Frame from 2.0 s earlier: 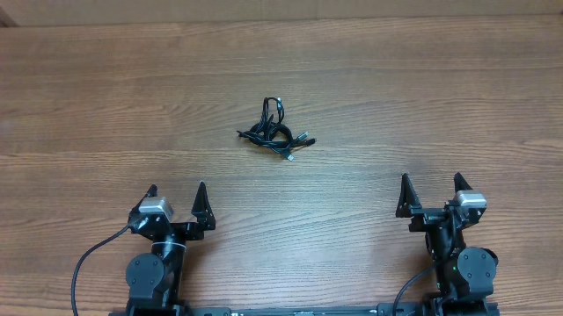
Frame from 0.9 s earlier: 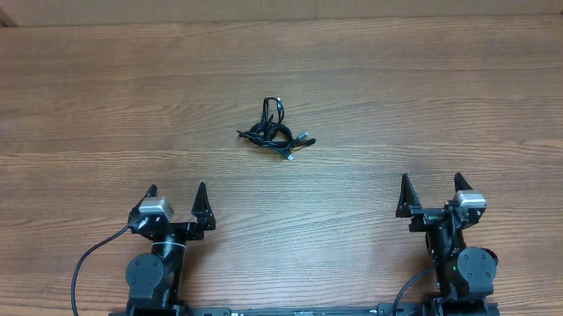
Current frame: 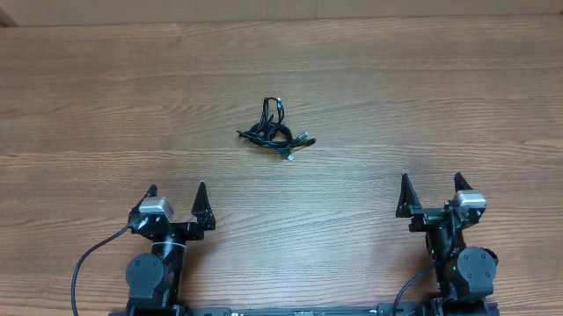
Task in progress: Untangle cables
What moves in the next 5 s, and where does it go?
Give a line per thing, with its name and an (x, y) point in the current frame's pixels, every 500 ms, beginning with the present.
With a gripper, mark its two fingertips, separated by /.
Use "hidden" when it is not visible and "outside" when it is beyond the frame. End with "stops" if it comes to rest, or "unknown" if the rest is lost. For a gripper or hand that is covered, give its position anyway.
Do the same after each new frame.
robot's left gripper: (157, 186)/(201, 184) (157, 186)/(201, 184) (157, 186)/(201, 184) (157, 186)/(202, 184) (157, 189)/(202, 188) (150, 191)/(198, 188) (162, 175)/(208, 173) (166, 170)/(212, 165) (176, 161)/(222, 158) (192, 147)/(238, 148) (197, 163)/(238, 143)

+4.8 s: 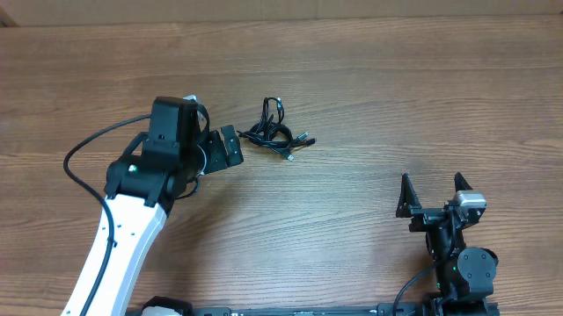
tangled black cables: (274, 133) (274, 133) (274, 133) (275, 133) (276, 133) (276, 137) (275, 144) (275, 145) (289, 115) (280, 117) (268, 120)
robot's left gripper: (194, 154)/(237, 141) (198, 153)/(235, 127) (217, 157)/(250, 128) (236, 163)/(261, 130) (241, 167)/(262, 134) (244, 163)/(259, 140) (252, 149)/(253, 149) (254, 140)/(255, 139) (271, 101)/(272, 101) (268, 104)/(269, 104) (247, 108)/(249, 108)

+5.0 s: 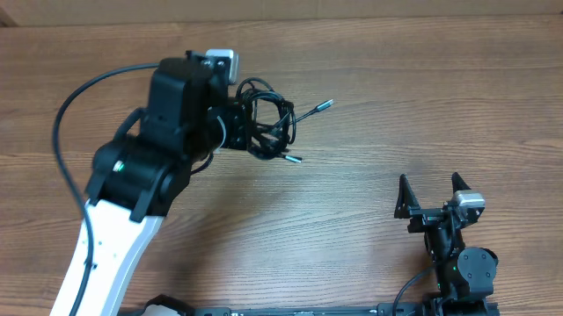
tangled black cables: (268, 120) (262, 119) (262, 116) (315, 120) (355, 127) (368, 134) (373, 144) (389, 149) (396, 147) (398, 150) (397, 153)
robot's left gripper: (247, 108)/(249, 108) (240, 114)/(241, 113) (239, 113)/(240, 112) (283, 112)/(284, 112) (336, 119)/(337, 119) (346, 129)/(347, 129) (350, 138)/(351, 138) (367, 141)/(368, 141) (375, 139)/(376, 138) (376, 142)/(376, 142) (376, 144)/(376, 144)
robot's right gripper: (405, 177)/(451, 175) (383, 186)/(413, 178) (387, 181)/(413, 178) (373, 171)/(398, 173) (371, 176)/(397, 176) (380, 174)/(412, 179) (380, 173)/(412, 179) (385, 172)/(418, 180) (390, 170)/(424, 179) (394, 169)/(430, 180) (399, 169)/(436, 181)

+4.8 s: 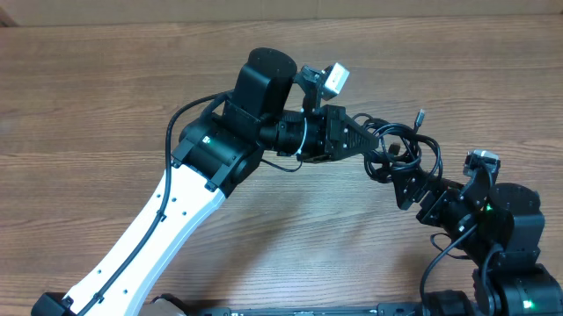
tangled black cables: (399, 151) (393, 155) (388, 159) (384, 163) (378, 164) (367, 153) (358, 136) (347, 134) (349, 149) (350, 163) (358, 171)
robot's left gripper: (375, 142)/(375, 142) (371, 144)/(371, 144) (367, 150)/(368, 150) (359, 151)/(359, 151) (355, 147)/(355, 147) (348, 137)/(348, 137) (336, 117)/(336, 117) (324, 122)/(325, 122) (332, 149)/(332, 149) (333, 165)/(333, 165) (340, 164)/(340, 164)
robot's right gripper: (397, 169)/(433, 180) (401, 168)/(438, 181) (405, 167)/(444, 181) (407, 166)/(446, 181) (408, 167)/(447, 182) (383, 183)/(423, 177) (369, 194)/(404, 176) (369, 189)/(404, 172) (371, 182)/(404, 168) (381, 173)/(417, 171) (376, 181)/(412, 173)

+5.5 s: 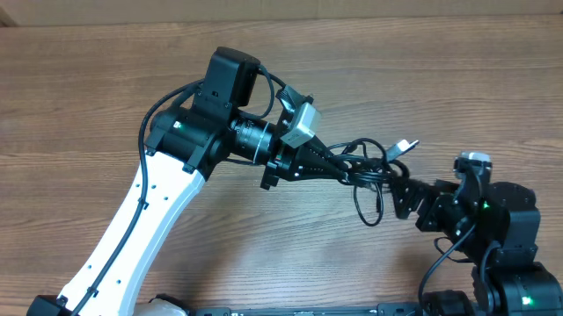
tangled black cables: (369, 173) (365, 170) (333, 162) (341, 175) (357, 190) (362, 192) (362, 192) (362, 188) (362, 185) (365, 175) (368, 163)
robot's left gripper: (344, 172)/(344, 172) (342, 164)/(342, 165) (323, 153)/(324, 154) (338, 172)/(338, 172) (354, 185)/(354, 185) (355, 186)/(355, 186) (355, 186)/(355, 186) (353, 182)/(353, 185) (311, 142)/(330, 163) (322, 141)/(345, 164) (337, 140)/(367, 163)
robot's right gripper: (394, 178)/(435, 183) (421, 176)/(462, 198) (406, 172)/(447, 185) (368, 200)/(404, 181) (360, 214)/(391, 184) (355, 226)/(379, 189) (362, 215)/(374, 197) (370, 203)/(370, 203) (380, 197)/(380, 197) (394, 174)/(394, 174) (390, 171)/(390, 171)

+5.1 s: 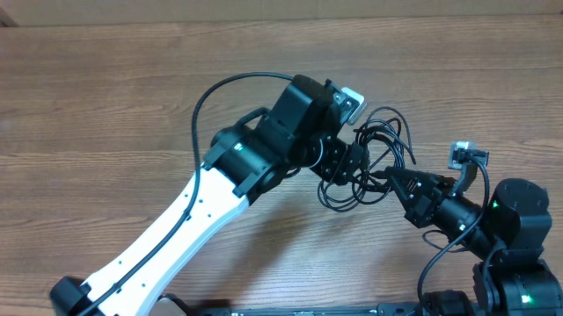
tangled black cables: (369, 161) (355, 167) (345, 170) (351, 168) (367, 185) (357, 188) (344, 188) (336, 192) (333, 190) (340, 185) (349, 187)
robot's left gripper: (335, 137)/(366, 157) (328, 135)/(352, 147) (278, 136)/(301, 145) (260, 128)/(302, 141) (314, 140)/(345, 167) (343, 139)/(368, 173) (331, 125)/(365, 163) (281, 137)/(320, 166) (267, 150)/(297, 174) (283, 157)/(287, 160) (257, 143)/(281, 153)
robot's right gripper: (389, 170)/(389, 170) (385, 172)/(385, 172) (388, 175)/(388, 175) (395, 175)/(395, 175) (400, 176)/(400, 176) (391, 174)/(391, 174) (375, 178)/(375, 178) (375, 182)/(375, 182) (388, 179)/(388, 179) (392, 178)/(392, 178) (401, 177)/(401, 177)

